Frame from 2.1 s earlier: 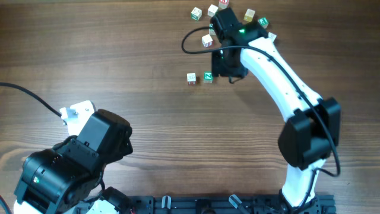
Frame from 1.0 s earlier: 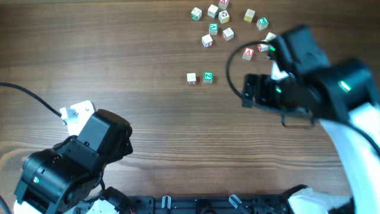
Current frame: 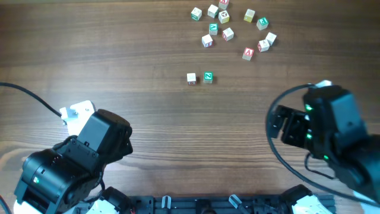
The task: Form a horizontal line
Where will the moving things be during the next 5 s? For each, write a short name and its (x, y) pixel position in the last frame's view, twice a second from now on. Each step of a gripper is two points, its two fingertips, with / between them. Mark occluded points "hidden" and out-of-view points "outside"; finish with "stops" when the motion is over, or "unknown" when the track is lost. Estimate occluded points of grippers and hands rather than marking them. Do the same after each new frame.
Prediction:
red letter A block: (248, 54) (248, 54) (248, 54) (248, 54) hidden (248, 54) (248, 54) (248, 54) (247, 54) (247, 55) (238, 65)
robot's right gripper: (272, 116)/(309, 126) (251, 98)/(285, 107) (235, 81)/(266, 89) (248, 62)/(277, 75) (243, 58)/(271, 70) (244, 49)/(270, 62) (246, 36)/(269, 50) (238, 47)/(258, 57) (244, 49)/(256, 54) (246, 53)/(253, 55) (243, 61)/(250, 62)

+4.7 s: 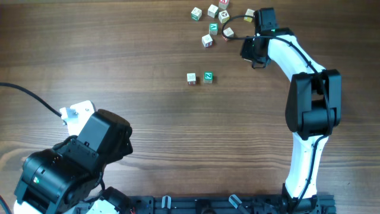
red letter A block: (248, 55) (231, 71) (223, 80) stops
robot's right gripper: (247, 54)/(253, 56) (231, 66)/(238, 67) (219, 79)/(229, 80) (217, 77)/(239, 79) (225, 58)/(255, 61) (235, 49)/(268, 54) (249, 40)/(283, 49) (271, 26)/(303, 40) (268, 25)/(297, 38) (259, 37)/(288, 50) (268, 23)/(301, 34)

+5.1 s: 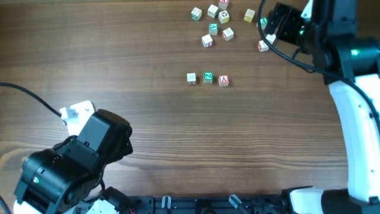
robot's right gripper: (270, 14)/(304, 25) (263, 1)/(295, 10) (247, 28)/(276, 37) (238, 27)/(266, 33) (238, 17)/(266, 21) (243, 13)/(272, 18) (237, 14)/(263, 23) (238, 29)/(264, 38) (235, 31)/(261, 37) (230, 24)/(255, 28) (225, 27)/(249, 26)

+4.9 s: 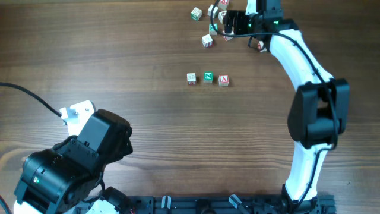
white wooden block: (228, 34) hidden hidden hidden hidden hidden hidden hidden hidden hidden (238, 77)
robot's right gripper: (224, 21)/(249, 21) (222, 29)/(246, 25) (214, 37)/(230, 31) (225, 36)/(231, 34) (235, 19)/(243, 17) (255, 29)/(265, 28) (256, 47)/(266, 46) (244, 64)/(251, 65) (238, 72)/(245, 73) (236, 73)/(246, 74) (239, 62)/(245, 62)

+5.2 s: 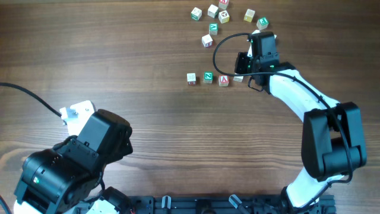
robot's right gripper: (243, 60)/(243, 60) (239, 66)/(239, 66) (237, 69)/(237, 69) (242, 59)/(242, 59) (266, 71)/(266, 71) (281, 81)/(281, 82) (279, 84)/(279, 84) (278, 84)/(278, 84) (276, 83)/(276, 83) (269, 85)/(269, 85) (262, 84)/(262, 84)

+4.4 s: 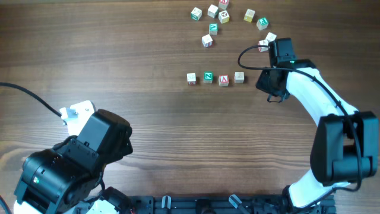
white wooden block: (239, 77) (239, 77) (239, 77) (238, 77) (238, 77) (236, 78) (234, 79) (234, 79) stops
robot's right gripper: (270, 87)/(270, 87) (266, 83)/(267, 83) (252, 77)/(252, 77) (247, 68)/(248, 68) (245, 73)/(245, 73) (242, 74)/(242, 74) (240, 79)/(241, 79) (245, 72)/(245, 72) (240, 75)/(240, 75) (238, 79)/(238, 79) (243, 82)/(244, 82)

